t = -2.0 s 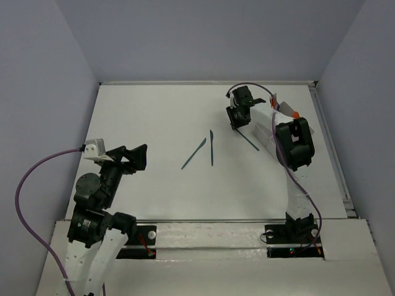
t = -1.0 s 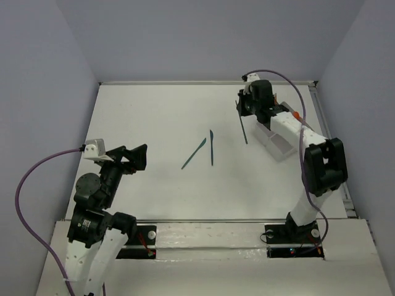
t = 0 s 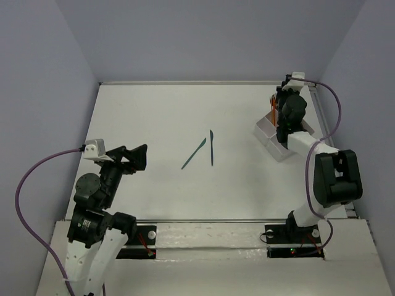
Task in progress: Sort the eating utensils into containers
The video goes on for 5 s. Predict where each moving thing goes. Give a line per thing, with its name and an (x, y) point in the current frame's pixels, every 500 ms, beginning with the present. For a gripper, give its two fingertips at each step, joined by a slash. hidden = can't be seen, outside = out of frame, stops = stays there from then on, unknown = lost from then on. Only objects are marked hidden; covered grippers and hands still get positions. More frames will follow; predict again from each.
teal plastic fork: (279, 102) (277, 111) stops
blue plastic knife: (212, 147) (212, 147) (212, 147) (212, 147) (212, 147) (215, 149) (231, 148) (279, 123) (288, 120) (285, 125) (271, 139)
right gripper: (278, 97)/(281, 97) (271, 106)/(280, 105) (226, 120)/(233, 122) (213, 147)/(213, 134) (210, 146)/(215, 144) (213, 150)/(217, 149) (229, 150)/(232, 149) (274, 130)/(277, 131) (283, 128)/(286, 129) (281, 129)/(285, 130) (259, 134)/(271, 135)

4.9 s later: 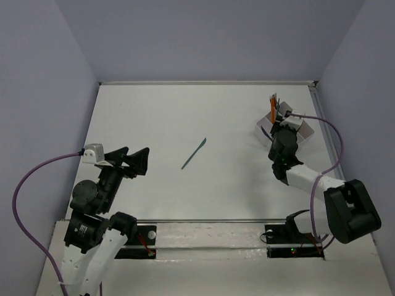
teal plastic knife: (194, 153) (194, 153) (194, 153) (197, 153) (201, 155) (203, 156) (220, 152) (284, 126) (289, 122) (284, 129) (274, 136)
right gripper: (272, 132)/(285, 133) (207, 143)/(218, 143) (191, 159)/(200, 158) (195, 156)/(199, 156) (200, 158)/(203, 157) (202, 158)/(205, 156) (219, 155)/(222, 153) (279, 132)/(282, 133) (284, 127)/(287, 128) (281, 130)/(285, 131) (270, 134)/(282, 134)

